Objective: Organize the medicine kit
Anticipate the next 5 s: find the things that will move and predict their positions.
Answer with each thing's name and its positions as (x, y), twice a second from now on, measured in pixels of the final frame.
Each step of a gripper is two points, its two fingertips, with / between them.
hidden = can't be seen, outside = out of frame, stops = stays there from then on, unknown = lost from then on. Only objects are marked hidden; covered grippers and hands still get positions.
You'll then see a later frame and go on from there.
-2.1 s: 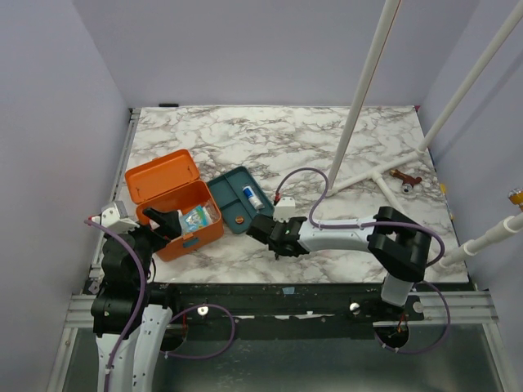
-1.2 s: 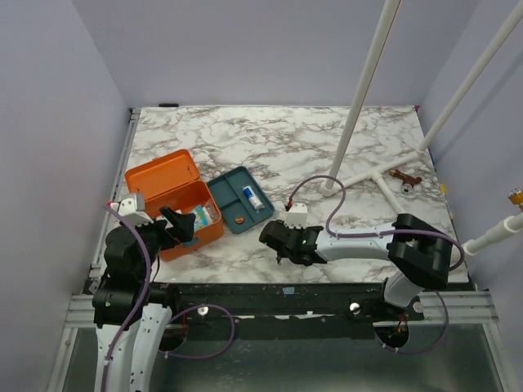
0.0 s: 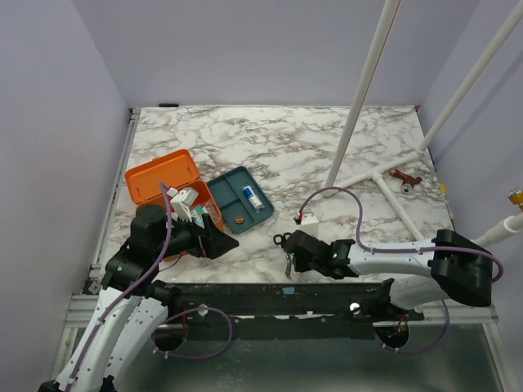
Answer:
robot's left gripper: (220, 237)/(238, 241) (221, 236)/(240, 240) (217, 234)/(238, 238) (217, 234)/(237, 238) (216, 233)/(237, 239) (218, 234)/(239, 239) (236, 241)/(255, 244) (250, 247)/(271, 246) (260, 248)/(283, 247) (268, 244)/(287, 243) (277, 242)/(287, 241)
robot's right gripper: (293, 260)/(293, 260) (284, 256)/(293, 255) (284, 257)/(295, 256) (285, 258)/(294, 257) (283, 260)/(285, 260) (284, 260)/(285, 260) (284, 261)/(285, 261) (287, 265)/(288, 265) stops

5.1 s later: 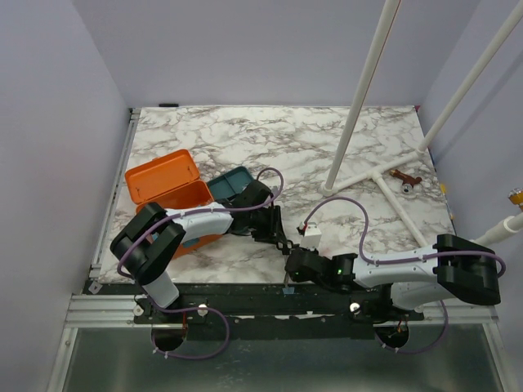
black-handled scissors: (286, 262) (287, 262) (287, 255) (271, 236) (228, 210) (191, 206) (181, 216) (178, 227) (174, 233) stops
robot's left gripper: (278, 242)/(286, 241) (285, 240)/(285, 240) (285, 234)/(285, 234) (271, 220)/(271, 220) (209, 199)/(210, 199) (171, 202)/(172, 202) (163, 217)/(163, 216) (159, 232)/(172, 212) (149, 235)/(166, 215) (146, 227)/(171, 211) (162, 228)/(189, 223)
robot's right gripper: (287, 267)/(288, 267) (287, 267)/(288, 267) (289, 262)/(298, 261) (286, 247)/(297, 245) (268, 244)/(279, 241) (263, 247)/(273, 243) (263, 250)/(274, 246) (264, 251)/(275, 247) (262, 249)/(273, 246) (256, 234)/(269, 228) (242, 215)/(254, 209)

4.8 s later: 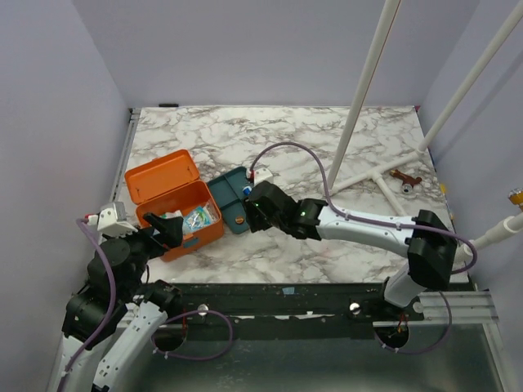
orange medicine box with hinged lid: (175, 205) (175, 205) (175, 205) (175, 205) (175, 205) (175, 205) (175, 205) (175, 205) (175, 205) (182, 202) (196, 199)
teal divided tray: (239, 199) (239, 199) (239, 199) (239, 199) (243, 198) (251, 191) (258, 182) (265, 179) (266, 180) (269, 185) (274, 189)
black-handled scissors: (174, 233) (174, 233) (174, 233) (174, 233) (174, 233) (174, 233) hidden (174, 233) (174, 233) (181, 231) (194, 228)
small round copper tin: (239, 219) (239, 219) (239, 219) (239, 219) (243, 218) (251, 213) (262, 210) (271, 214) (272, 217) (276, 221) (281, 226)
robot's left gripper: (152, 227)/(179, 217) (171, 233)/(198, 234) (178, 238)/(204, 244) (180, 238)/(205, 244) (180, 237)/(205, 244) (176, 237)/(202, 240) (167, 227)/(196, 220) (137, 212)/(167, 198) (136, 223)/(160, 208) (143, 223)/(159, 213) (166, 218)/(169, 217)
robot's right gripper: (247, 219)/(260, 213) (237, 212)/(248, 206) (237, 205)/(245, 201) (240, 205)/(244, 202) (244, 201)/(244, 201) (253, 192)/(253, 192) (265, 181)/(265, 181) (270, 183)/(270, 183) (269, 185)/(269, 185) (271, 187)/(271, 187) (276, 193)/(276, 193)

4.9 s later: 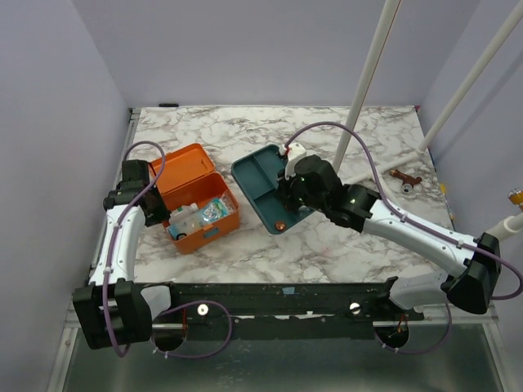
orange medicine box with hinged lid: (193, 198) (217, 199) (241, 200) (255, 205) (268, 210) stops
teal divided tray: (273, 189) (280, 194) (288, 198) (286, 206) (284, 213) (281, 213) (271, 212) (263, 213) (259, 211) stops
black-handled scissors: (192, 228) (209, 227) (226, 225) (235, 230) (244, 234) (244, 234) (244, 234) (244, 234) (244, 234) (244, 234) hidden
white roll with blue label: hidden hidden (306, 194) (304, 201) (302, 207) (298, 207) hidden hidden hidden hidden hidden
small round copper tin: (279, 225) (293, 229) (307, 232) (308, 237) (308, 243) (306, 242) (298, 237) (290, 235) (284, 233) stops
robot's left gripper: (163, 219)/(167, 218) (184, 205)/(184, 205) (207, 198)/(207, 198) (231, 199)/(231, 199) (233, 196)/(239, 199) (210, 165)/(235, 173) (171, 175)/(205, 177) (181, 201)/(211, 206) (179, 202)/(210, 206) (174, 202)/(205, 205) (172, 202)/(203, 204)
robot's right gripper: (275, 193)/(275, 193) (281, 191)/(281, 191) (290, 204)/(290, 204) (288, 216)/(288, 216) (287, 218)/(287, 218) (284, 218)/(284, 218) (275, 216)/(275, 216) (266, 217)/(266, 217) (263, 214)/(263, 214) (263, 213)/(263, 213) (263, 219)/(263, 219)

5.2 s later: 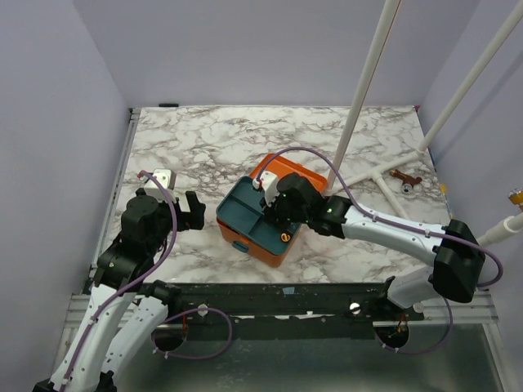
orange medicine box with hinged lid: (268, 210) (268, 210) (265, 210) (253, 210) (240, 212) stops
teal divided tray: (259, 216) (259, 218) (255, 220) (244, 222) (236, 225) stops
small round copper tin: (285, 237) (285, 239) (282, 239) (273, 237) (268, 234) stops
robot's left gripper: (172, 202)/(203, 204) (171, 202)/(202, 204) (170, 202)/(201, 203) (163, 202)/(195, 201) (161, 202)/(194, 201) (161, 203)/(193, 201) (161, 203)/(193, 201) (161, 203)/(194, 201) (174, 210)/(204, 207) (184, 227)/(211, 220) (191, 234)/(215, 225)
robot's right gripper: (264, 219)/(264, 219) (264, 222)/(264, 222) (262, 224)/(262, 224) (248, 225)/(248, 225) (239, 228)/(239, 227) (242, 229)/(241, 225) (257, 222)/(257, 213) (271, 170)/(274, 168) (289, 162)/(289, 162) (287, 173)/(287, 173) (282, 178)/(282, 178)

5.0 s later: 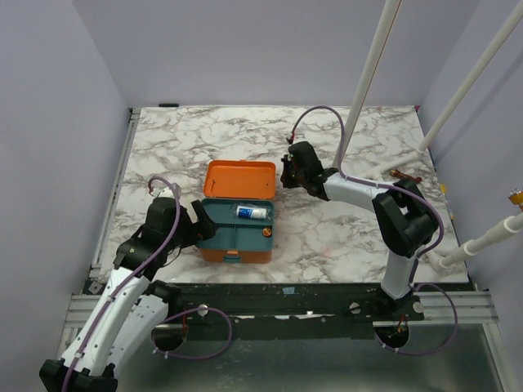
orange medicine box with hinged lid: (236, 212) (236, 212) (237, 212) (237, 209) (237, 208) (241, 206) (242, 206) (242, 205) (241, 201) (243, 198) (244, 207)
teal divided tray: (235, 225) (235, 225) (235, 225) (237, 222) (239, 219) (243, 217) (244, 217) (244, 218) (244, 218) stops
white roll with blue label: (252, 212) (252, 212) (253, 212) (251, 208) (252, 204) (256, 203) (257, 203) (257, 203) (258, 204) (259, 207) (261, 209)
small round copper tin: (266, 232) (266, 232) (267, 232) (268, 225) (270, 220) (274, 217) (275, 218) (275, 219) (275, 220) (276, 223) (277, 227)
robot's left gripper: (191, 234)/(215, 225) (197, 239)/(218, 231) (199, 242)/(216, 235) (203, 243)/(218, 236) (204, 242)/(219, 236) (210, 236)/(215, 234) stops
robot's right gripper: (282, 178)/(282, 178) (279, 183)/(279, 183) (273, 181)/(273, 181) (268, 176)/(268, 176) (268, 167)/(268, 167) (278, 168)/(278, 168) (278, 163)/(278, 163) (270, 172)/(270, 172) (260, 168)/(260, 168) (260, 171)/(260, 171) (262, 165)/(262, 165)

